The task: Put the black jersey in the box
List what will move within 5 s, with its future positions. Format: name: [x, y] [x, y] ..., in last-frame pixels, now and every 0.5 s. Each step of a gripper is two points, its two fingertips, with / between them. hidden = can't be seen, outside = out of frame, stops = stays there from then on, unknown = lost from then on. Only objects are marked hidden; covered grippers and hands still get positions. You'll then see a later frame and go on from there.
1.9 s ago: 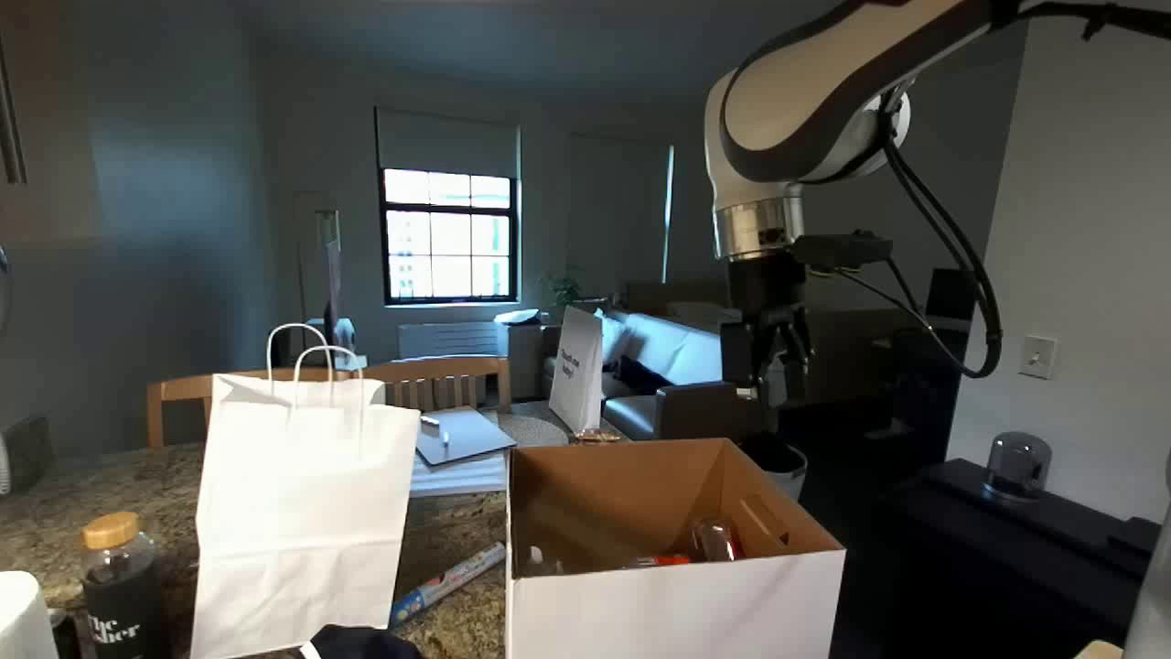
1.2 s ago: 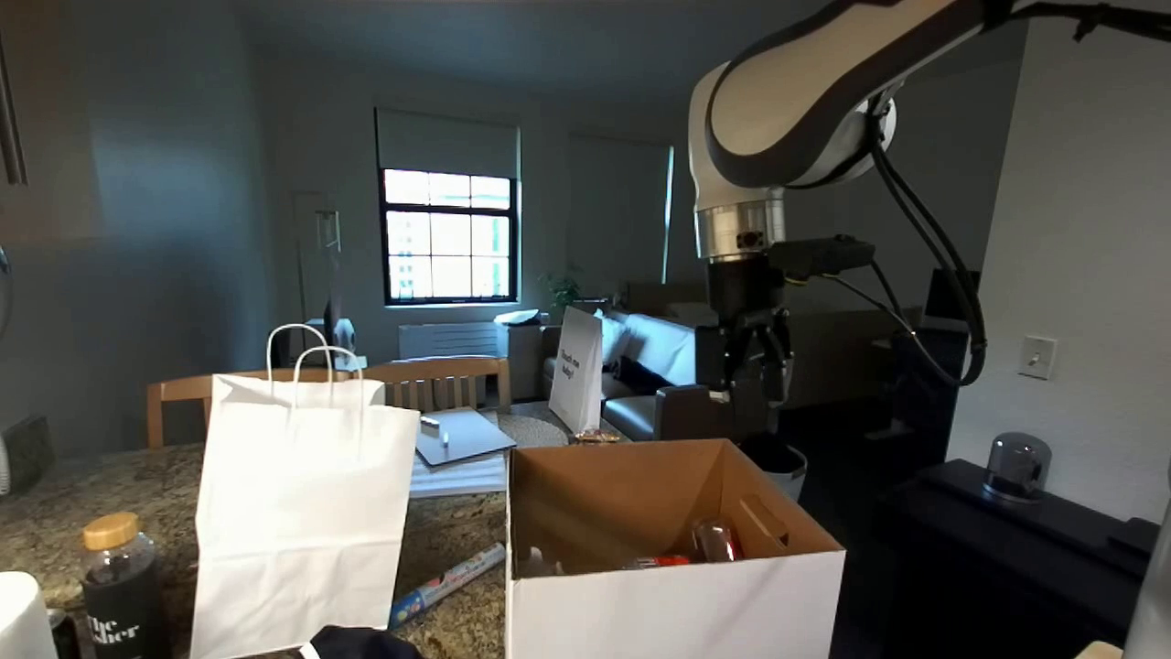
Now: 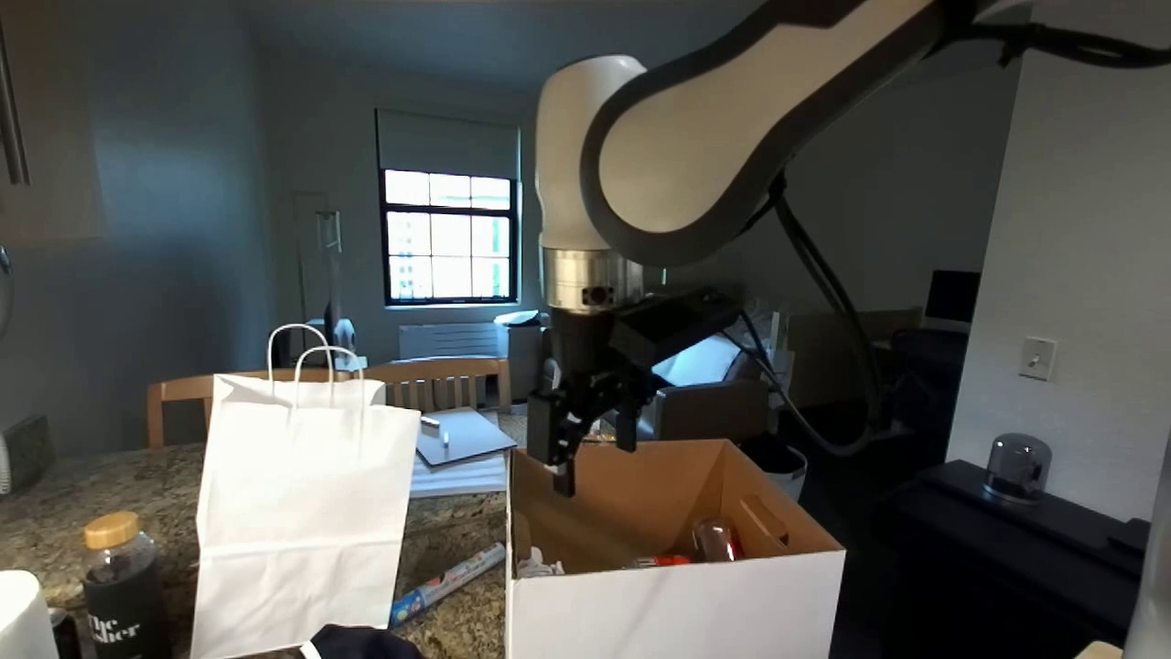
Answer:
black jersey with white stripes: [362, 648] [362, 648] [362, 648] [362, 648] [362, 650] [362, 652] [359, 654] [347, 655] [330, 652] [286, 627] [331, 642]
gripper: [626, 449]/[569, 489] [478, 506]/[410, 577] [449, 556]/[381, 635] [411, 586]/[341, 654] outside outside outside outside outside [263, 556]/[254, 564] [299, 328]/[288, 332]

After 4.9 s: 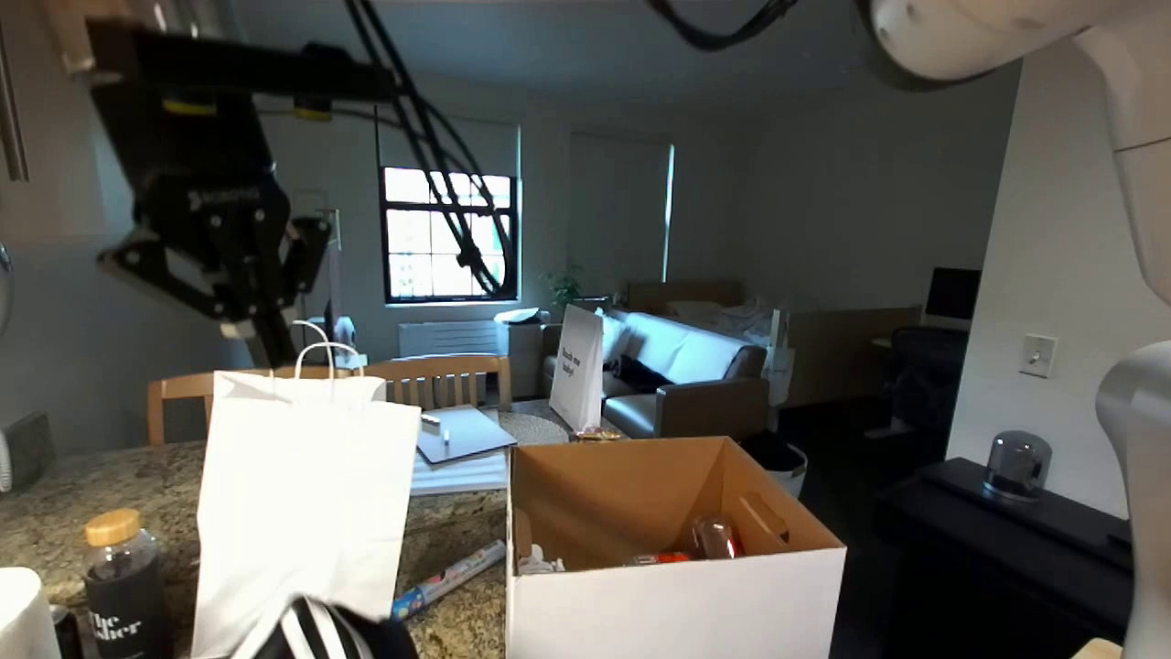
black jersey with white stripes: [320, 641] [401, 653] [406, 654] [406, 654] [406, 654] [406, 654] [406, 654] hidden hidden hidden [308, 626]
gripper: [288, 359]/[277, 364] [467, 199]/[460, 200] [543, 386]/[527, 403] [417, 548]/[387, 620] [309, 623]/outside outside outside outside outside outside [280, 654]/[281, 656]

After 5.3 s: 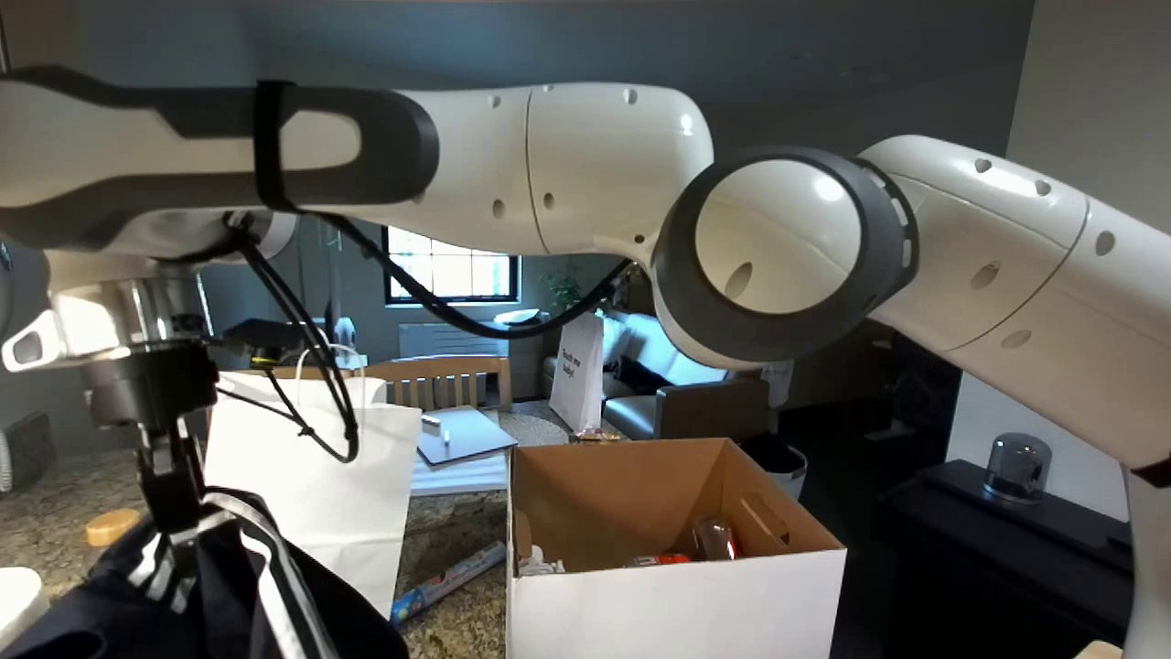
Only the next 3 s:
black jersey with white stripes: [210, 608] [183, 555] [185, 510] [204, 462] [252, 407] [295, 387] [361, 356]
gripper: [204, 572]/[203, 573] [159, 444]/[157, 445] [131, 336]/[126, 337] [162, 229]/[155, 229] [254, 117]/[248, 116] [304, 111]/[298, 110] outside

